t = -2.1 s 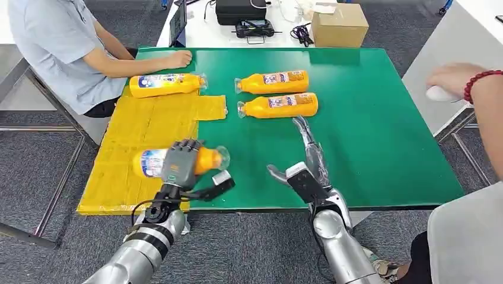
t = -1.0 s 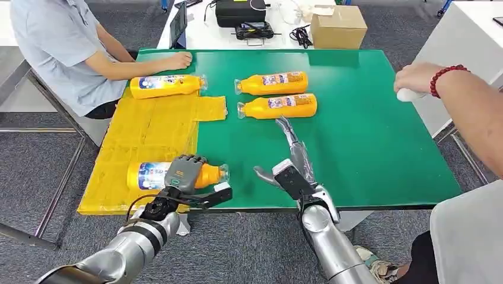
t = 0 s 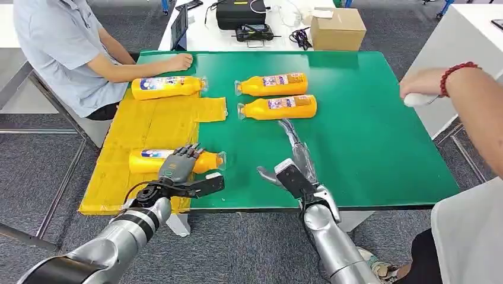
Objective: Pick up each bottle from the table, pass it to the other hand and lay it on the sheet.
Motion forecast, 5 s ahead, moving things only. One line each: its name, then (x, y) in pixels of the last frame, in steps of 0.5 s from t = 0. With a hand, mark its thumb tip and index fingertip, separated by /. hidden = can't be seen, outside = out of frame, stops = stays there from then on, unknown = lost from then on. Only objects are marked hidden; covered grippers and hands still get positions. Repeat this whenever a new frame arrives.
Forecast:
orange detergent bottle: (174, 161) (174, 165) (174, 169) (174, 173) (174, 173) (174, 171) (174, 171) (174, 171) (169, 151) (164, 126) (160, 107)
orange detergent bottle: (279, 106) (279, 106) (279, 106) (279, 106) (279, 106) (289, 143) (291, 151) (293, 153) (297, 155) (300, 158) (303, 161)
white and black handheld scanner: (420, 95) hidden hidden hidden hidden hidden hidden hidden hidden hidden (496, 35)
left robot hand: (199, 173)/(203, 149) (207, 170)/(212, 143) (215, 168)/(221, 136) (222, 166)/(230, 129) (225, 162)/(233, 122) (223, 163)/(192, 133) (219, 179)/(180, 149) (218, 185)/(179, 155) (221, 184)/(183, 153) (225, 182)/(188, 150) (230, 180)/(193, 148)
right robot hand: (258, 168)/(280, 122) (263, 170)/(286, 124) (268, 172)/(292, 127) (273, 173)/(299, 130) (277, 172)/(303, 129) (299, 167)/(337, 137) (318, 174)/(357, 141) (315, 177)/(347, 136) (310, 176)/(336, 138) (305, 174)/(327, 141) (300, 172)/(318, 144)
human hand on the left: (186, 56)/(192, 60) (185, 54)/(191, 59) (185, 53)/(190, 58) (184, 52)/(189, 57) (210, 71)/(219, 79) (244, 130)/(257, 135) (245, 139)/(252, 147) (250, 142)/(261, 143) (229, 127)/(238, 131) (202, 107)/(206, 116) (178, 83)/(177, 98)
human hand on the right: (407, 92)/(401, 94) outside outside outside outside outside outside outside outside outside (498, 37)/(479, 27)

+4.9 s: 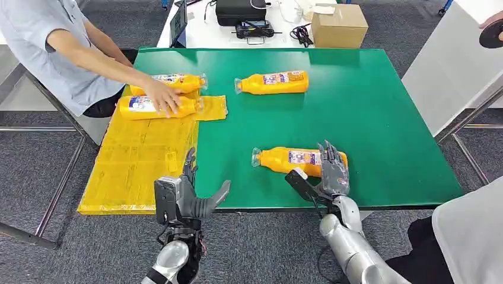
orange detergent bottle: (303, 161) (303, 160) (303, 159) (303, 160) (303, 161) (302, 158) (301, 153) (300, 145) (297, 140) (277, 139) (258, 138)
white and black handheld scanner: (497, 35) (495, 32) (492, 31) (483, 38) (471, 46) (471, 50) (474, 48) (483, 29) (498, 8) hidden hidden
left robot hand: (229, 180)/(193, 148) (232, 182)/(197, 149) (235, 183)/(202, 151) (238, 185)/(206, 154) (240, 186)/(209, 155) (242, 187)/(212, 155) (244, 187)/(215, 155) (247, 185)/(218, 152) (243, 179)/(214, 149) (237, 176)/(204, 148) (230, 172)/(195, 148)
right robot hand: (301, 172)/(319, 144) (299, 171)/(318, 144) (298, 170)/(316, 142) (295, 168)/(312, 137) (297, 169)/(314, 140) (301, 167)/(316, 142) (306, 167)/(318, 143) (310, 167)/(318, 141) (302, 165)/(313, 140) (286, 166)/(295, 137) (270, 166)/(276, 135)
human hand on the left: (180, 92)/(180, 105) (176, 64)/(178, 75) (175, 45)/(179, 51) (175, 45)/(180, 51) (176, 45)/(180, 51) (176, 47)/(181, 52) (176, 49)/(180, 54) (174, 52)/(179, 57) (173, 51)/(178, 56) (173, 49)/(178, 54) (173, 46)/(178, 51)
human hand on the right: (499, 37)/(480, 27) (497, 35)/(478, 24) (492, 34)/(474, 22) (478, 41)/(461, 32) (462, 49)/(454, 37) (461, 51)/(456, 39) (464, 46)/(458, 41) (470, 27)/(464, 44) outside outside outside

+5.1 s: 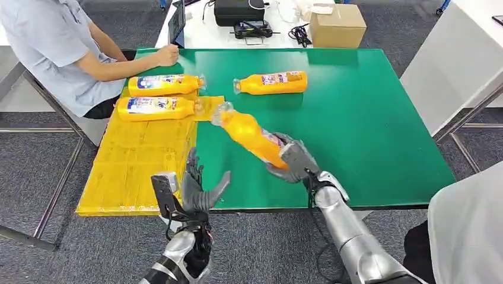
orange detergent bottle: (254, 137) (240, 139) (227, 141) (231, 138) (237, 134) (235, 134) (232, 136) (226, 136) (207, 138) (196, 141) (188, 143)
left robot hand: (229, 172)/(193, 147) (218, 162)/(185, 141) (207, 152)/(178, 135) (212, 158)/(182, 140) (219, 165)/(189, 146) (220, 162)/(190, 143) (221, 157)/(193, 139) (220, 154)/(194, 136) (213, 152)/(189, 132) (203, 147)/(182, 129) (193, 143)/(177, 127)
right robot hand: (267, 166)/(273, 134) (254, 168)/(259, 135) (241, 169)/(246, 136) (242, 166)/(249, 133) (248, 162)/(255, 130) (251, 162)/(257, 130) (249, 160)/(255, 129) (243, 158)/(249, 126) (228, 158)/(232, 126) (220, 159)/(222, 128) (213, 161)/(214, 129)

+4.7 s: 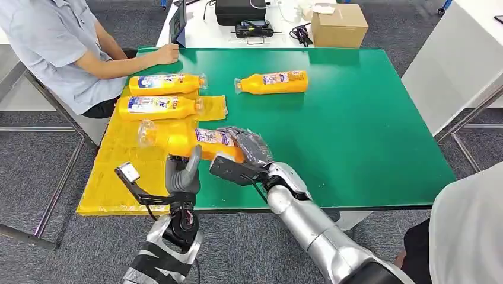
orange detergent bottle: (193, 141) (184, 144) (180, 145) (172, 147) (155, 152) (141, 162) (145, 168) (163, 173) stops
white and black handheld scanner: hidden hidden hidden hidden (467, 40) (435, 86) (428, 103) (424, 111) hidden hidden hidden
left robot hand: (198, 145)/(178, 127) (190, 142)/(175, 126) (188, 138)/(173, 125) (182, 138)/(163, 127) (175, 147)/(142, 138) (163, 164)/(148, 139) (160, 169)/(159, 147) (179, 173)/(182, 147) (186, 172)/(189, 149) (193, 171)/(196, 150) (203, 173)/(206, 154)
right robot hand: (219, 160)/(219, 129) (210, 162)/(211, 129) (208, 163)/(206, 129) (212, 166)/(211, 126) (243, 178)/(253, 134) (281, 183)/(306, 142) (282, 181)/(307, 140) (281, 177)/(307, 138) (286, 179)/(311, 141) (290, 180)/(316, 143) (296, 184)/(323, 149)
human hand on the left: (174, 45)/(179, 50) (174, 45)/(179, 50) (174, 45)/(179, 50) (174, 45)/(179, 50) (174, 45)/(179, 50) (174, 45)/(179, 50) (174, 45)/(179, 50) (179, 49)/(187, 57) (182, 52)/(190, 59) (184, 54)/(194, 60) (185, 55)/(195, 61)
human hand on the right: outside outside outside outside (484, 28)/(446, 28) (432, 60)/(419, 56) (419, 86)/(408, 85) (413, 96)/(404, 95) outside outside outside

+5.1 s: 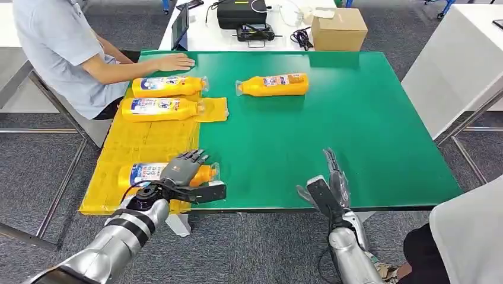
orange detergent bottle: (166, 175) (166, 175) (166, 175) (166, 175) (166, 175) (166, 175) (165, 175) (161, 167) (155, 133) (153, 126) (153, 126)
orange detergent bottle: (274, 85) (274, 83) (274, 83) (274, 83) (274, 83) (287, 110) (299, 169) (298, 168) (297, 165) stops
left robot hand: (205, 174)/(208, 155) (209, 176)/(212, 155) (213, 181)/(214, 147) (222, 200)/(219, 152) (229, 200)/(201, 147) (211, 187)/(171, 147) (204, 186)/(161, 151) (210, 190)/(170, 155) (218, 187)/(182, 152) (223, 189)/(189, 153) (226, 191)/(193, 154)
right robot hand: (297, 186)/(325, 151) (301, 190)/(329, 154) (306, 194)/(336, 158) (304, 190)/(337, 155) (321, 175)/(351, 152) (304, 188)/(347, 155) (312, 189)/(352, 155) (314, 185)/(340, 148) (305, 175)/(325, 140) (297, 172)/(315, 140) (291, 172)/(307, 141)
human hand on the left: (185, 55)/(195, 61) (184, 53)/(194, 59) (184, 53)/(194, 58) (186, 52)/(194, 60) (234, 78)/(244, 75) (254, 110)/(268, 108) (243, 161)/(257, 165) (180, 153)/(190, 162) (175, 116)/(179, 127) (174, 60)/(178, 67) (175, 48)/(180, 54)

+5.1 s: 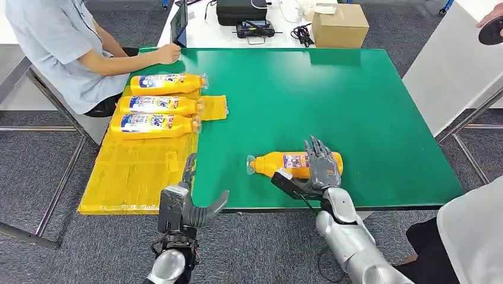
orange detergent bottle: (297, 164) (297, 164) (296, 162) (290, 162) (284, 162) (277, 160) (267, 153) (253, 147) (232, 149) (231, 149) (240, 147)
left robot hand: (227, 191)/(194, 154) (229, 191)/(196, 155) (232, 192)/(201, 158) (234, 189)/(204, 156) (236, 187)/(206, 155) (239, 185)/(210, 154) (244, 187)/(216, 157) (246, 186)/(219, 157) (235, 172)/(206, 151) (232, 168)/(204, 149) (238, 177)/(212, 150)
right robot hand: (289, 172)/(306, 141) (291, 171)/(307, 142) (288, 172)/(301, 144) (286, 175)/(297, 147) (284, 179)/(293, 151) (281, 180)/(288, 152) (274, 175)/(280, 145) (265, 171)/(268, 140) (247, 170)/(248, 136) (247, 170)/(247, 136) (256, 169)/(256, 136)
human hand on the left: (175, 45)/(181, 51) (182, 48)/(187, 53) (182, 52)/(189, 62) (180, 54)/(187, 63) stops
human hand on the right: (501, 33)/(477, 25) (498, 40)/(481, 29) (501, 31)/(488, 42) outside outside outside outside outside outside outside outside

